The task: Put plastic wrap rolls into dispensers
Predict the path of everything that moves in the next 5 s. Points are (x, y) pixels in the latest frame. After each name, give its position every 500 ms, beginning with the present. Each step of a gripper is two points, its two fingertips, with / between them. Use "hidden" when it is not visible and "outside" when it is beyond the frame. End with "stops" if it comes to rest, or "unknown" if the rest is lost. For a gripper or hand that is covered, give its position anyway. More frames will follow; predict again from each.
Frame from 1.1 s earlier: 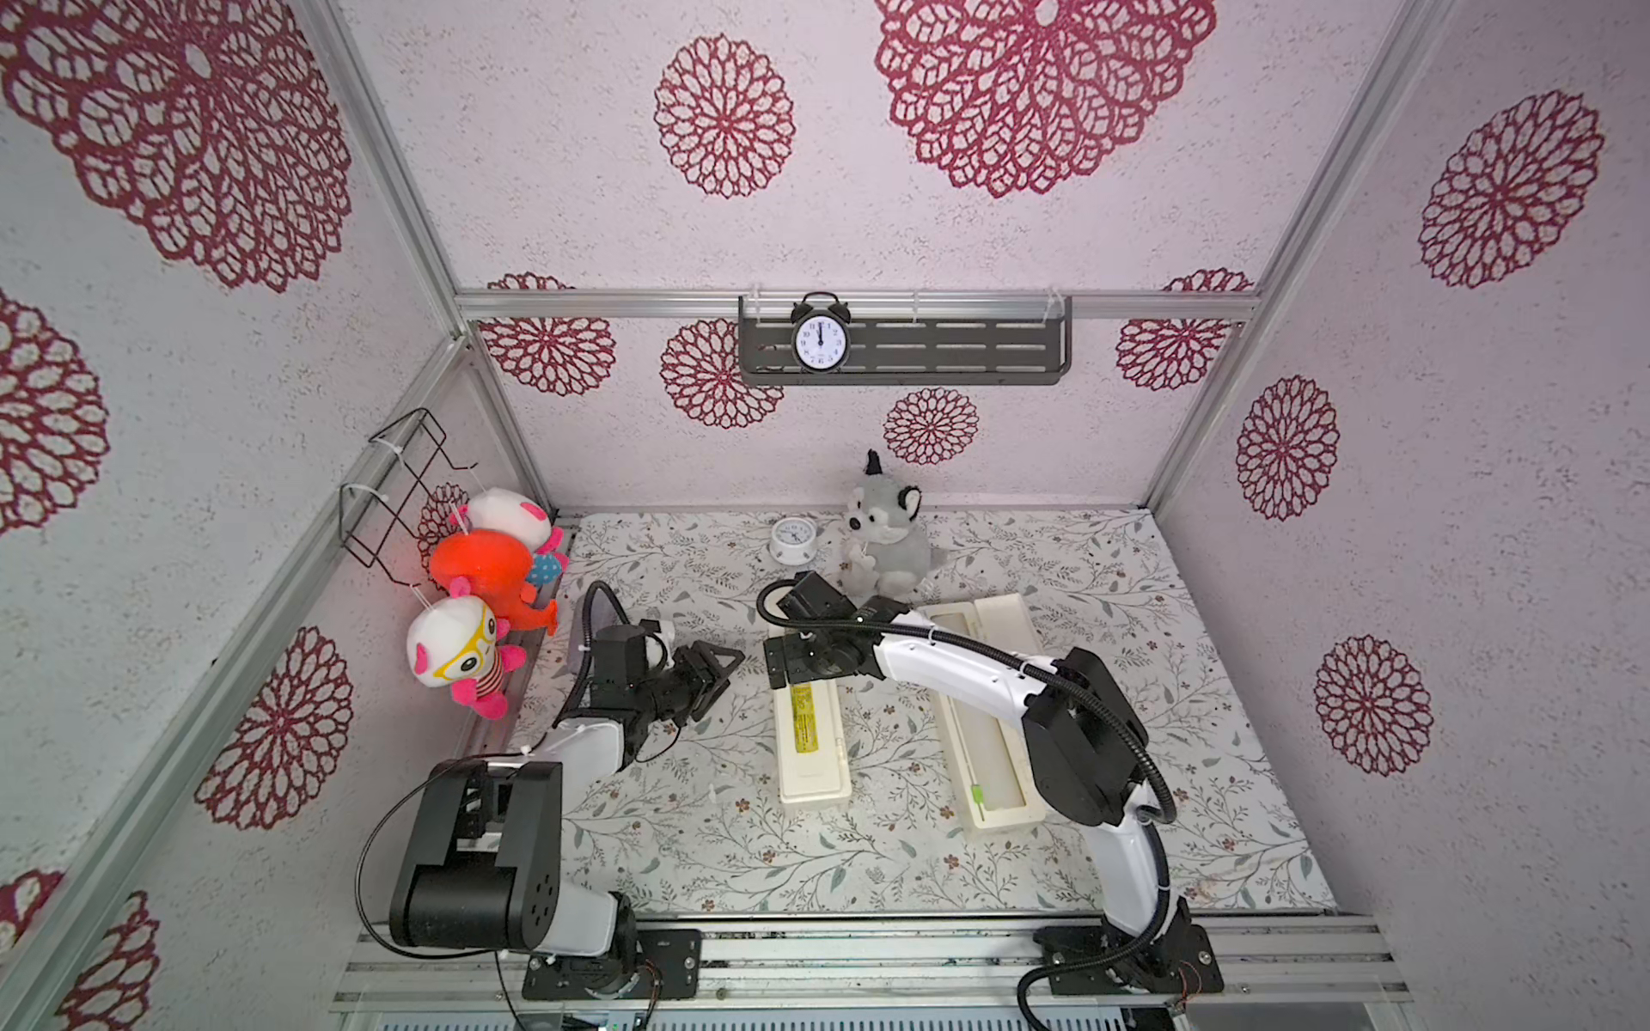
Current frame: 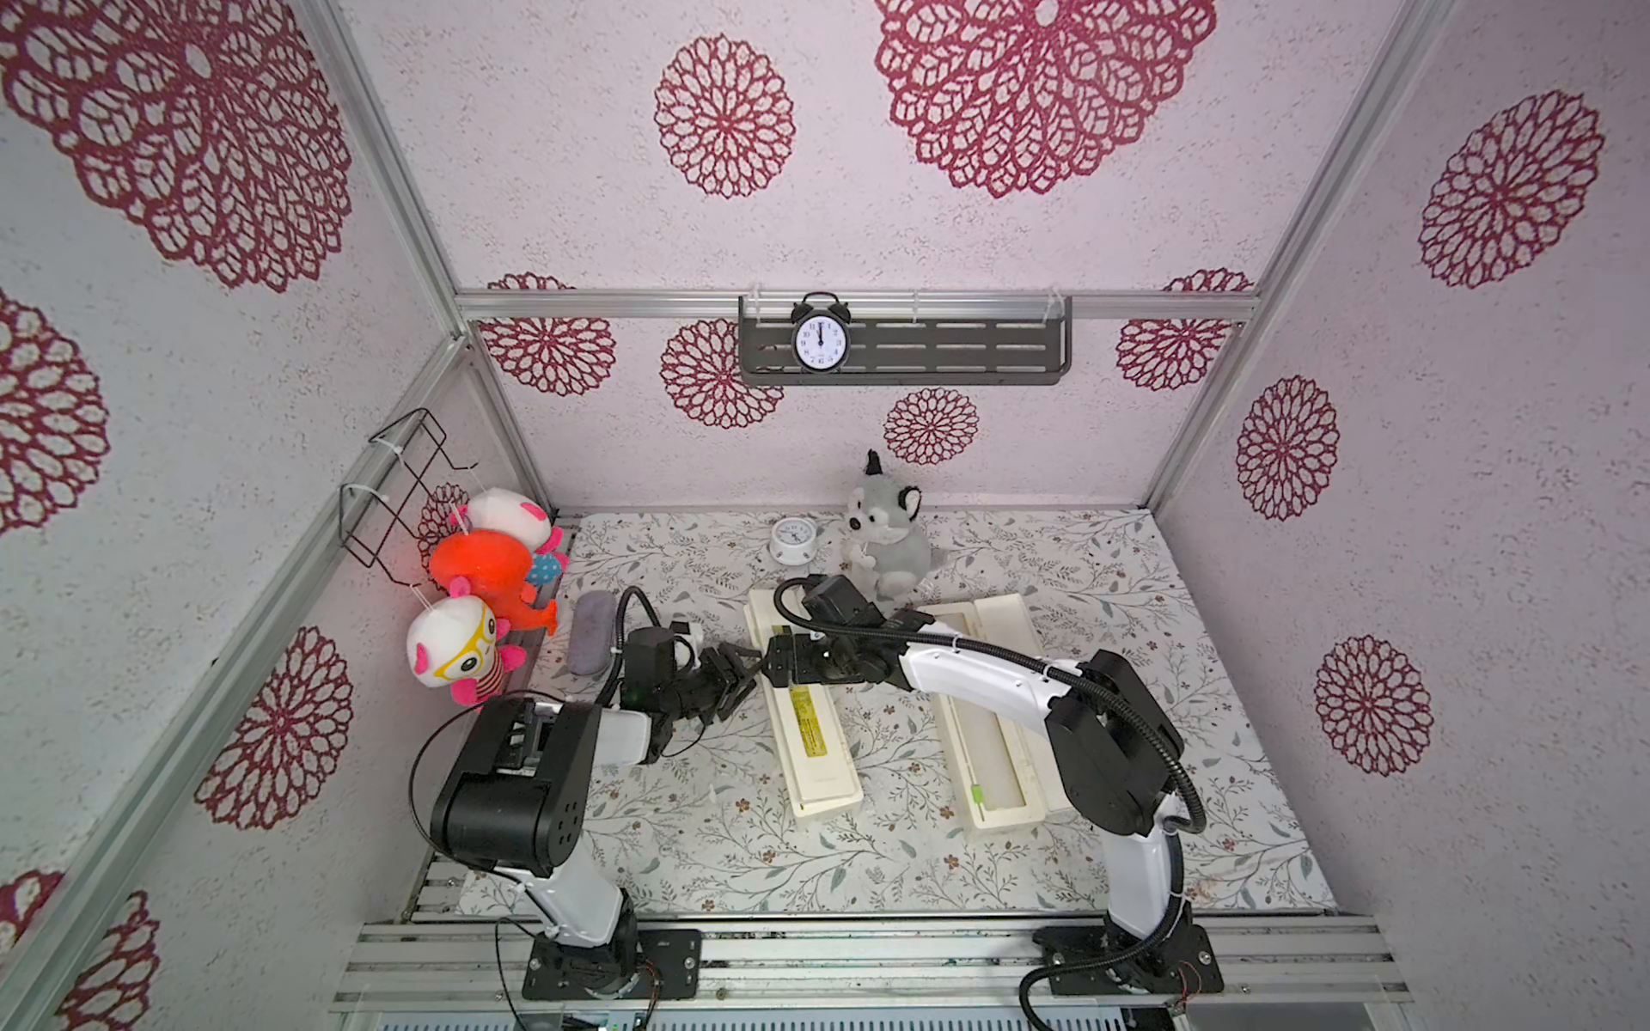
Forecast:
robot's left gripper: (755, 683)/(768, 658) (764, 674)/(776, 648) (774, 666)/(786, 641) (774, 675)/(787, 651) (791, 676)/(814, 652) (806, 675)/(837, 655) (784, 671)/(816, 651) (755, 696)/(784, 674) (754, 687)/(779, 665) (760, 686)/(784, 663) (767, 695)/(792, 670)
robot's right gripper: (762, 668)/(817, 667) (761, 684)/(821, 669) (783, 712)/(843, 692) (814, 685)/(860, 691) (816, 684)/(869, 683) (842, 694)/(895, 693) (846, 690)/(903, 689) (806, 676)/(866, 675) (796, 687)/(858, 680) (787, 691)/(845, 689) (779, 694)/(836, 691)

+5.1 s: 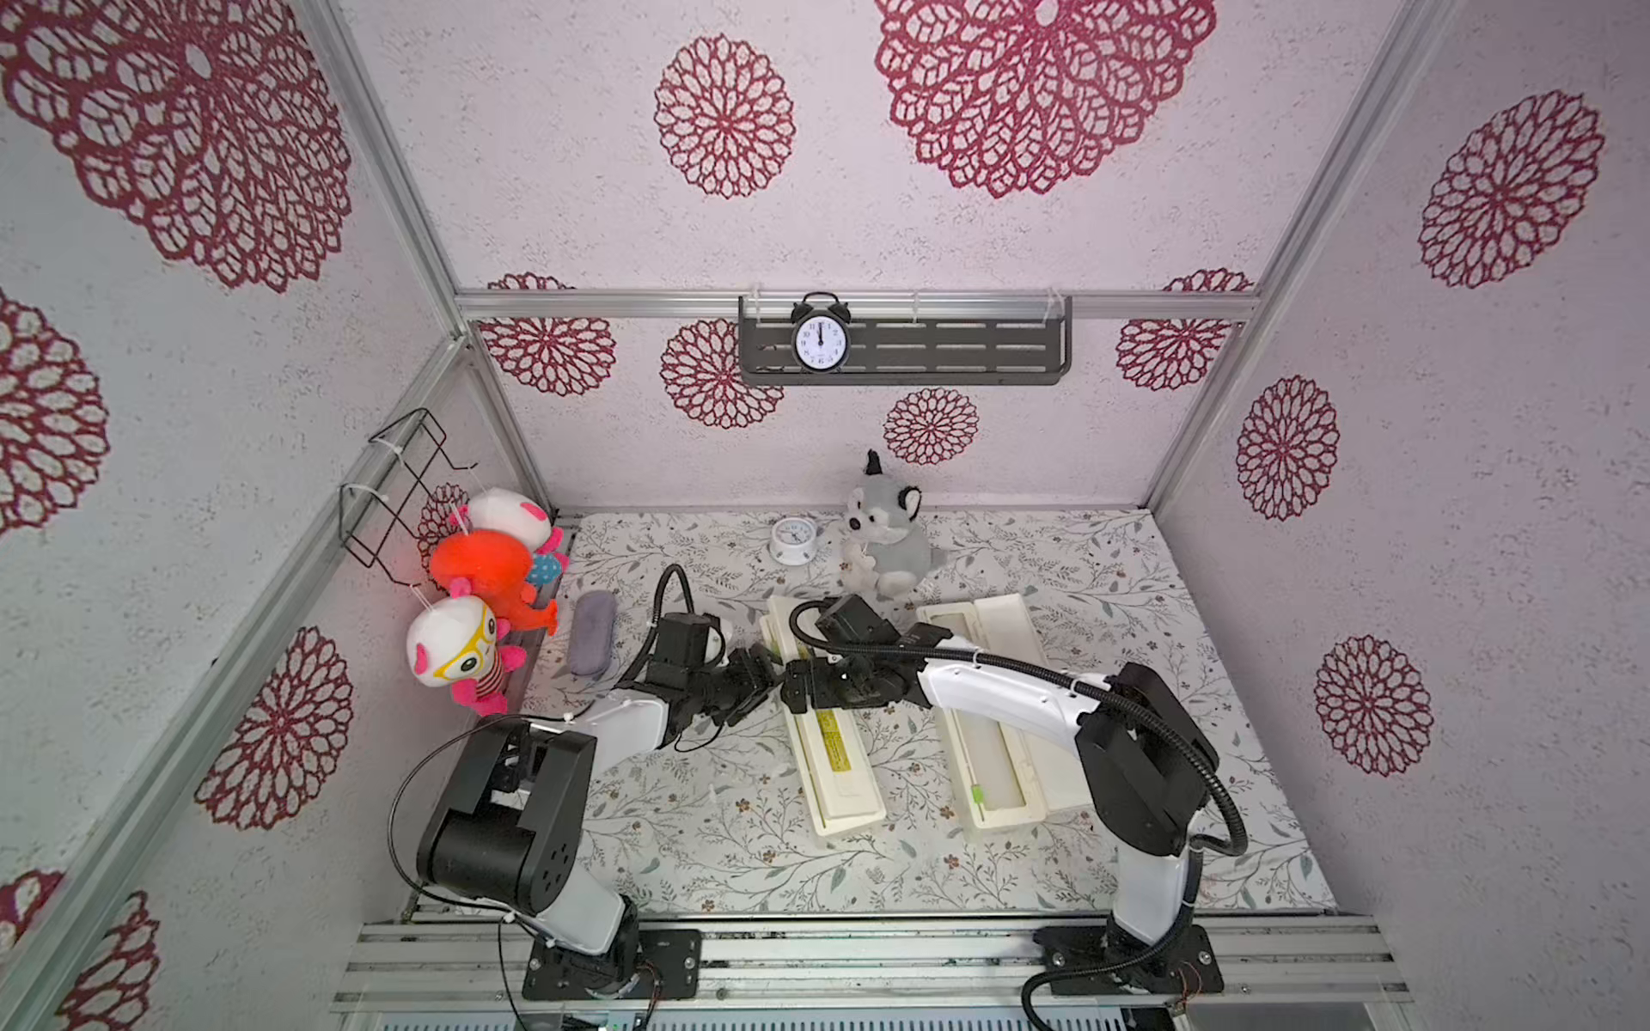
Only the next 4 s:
robot's left gripper: (768, 694)/(795, 669) (778, 677)/(811, 653) (778, 681)/(812, 657) (771, 691)/(807, 667) (701, 652)/(751, 626) (582, 658)/(648, 638) (579, 671)/(644, 658) (557, 640)/(622, 620) (557, 640)/(622, 620)
robot's right gripper: (782, 696)/(840, 692) (790, 703)/(844, 690) (814, 699)/(855, 699) (859, 683)/(905, 686) (980, 629)/(1045, 631) (1059, 651)/(1127, 662) (1078, 652)/(1145, 667) (1067, 641)/(1132, 651) (1066, 642)/(1132, 651)

